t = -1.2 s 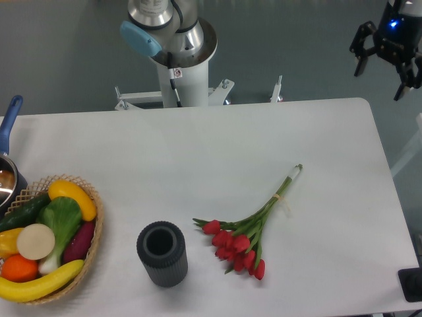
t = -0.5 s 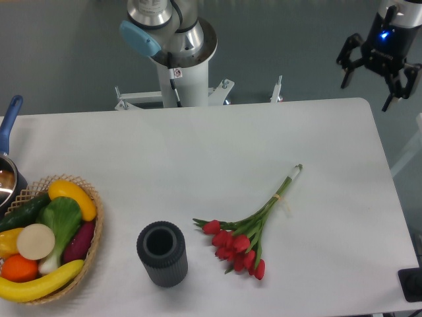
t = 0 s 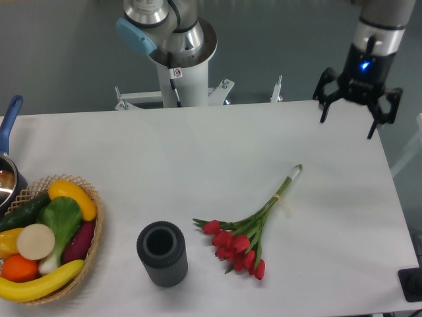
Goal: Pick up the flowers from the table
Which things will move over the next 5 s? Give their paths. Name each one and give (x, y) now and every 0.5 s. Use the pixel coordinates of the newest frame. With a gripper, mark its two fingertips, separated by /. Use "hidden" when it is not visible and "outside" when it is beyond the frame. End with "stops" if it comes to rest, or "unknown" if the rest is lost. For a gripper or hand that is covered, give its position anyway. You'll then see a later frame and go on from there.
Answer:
bunch of red tulips: (249, 228) (249, 228) (249, 228) (249, 228) (249, 228) (249, 228) (249, 228) (249, 229) (252, 231) (257, 235) (268, 241)
gripper: (369, 135)/(325, 122) (336, 170)/(296, 153) (313, 193)/(278, 174) (316, 199)/(283, 181) (298, 214)/(267, 194) (285, 223)/(254, 204) (282, 220)/(253, 202) (276, 218)/(258, 207) (273, 217)/(263, 211) (272, 216)/(266, 212) (292, 219)/(284, 215)

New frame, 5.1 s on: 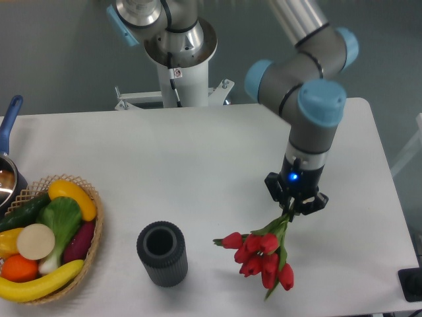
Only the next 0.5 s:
bunch of red tulips: (269, 242) (307, 219)
gripper: (295, 219)/(286, 215) (311, 210)/(301, 206)

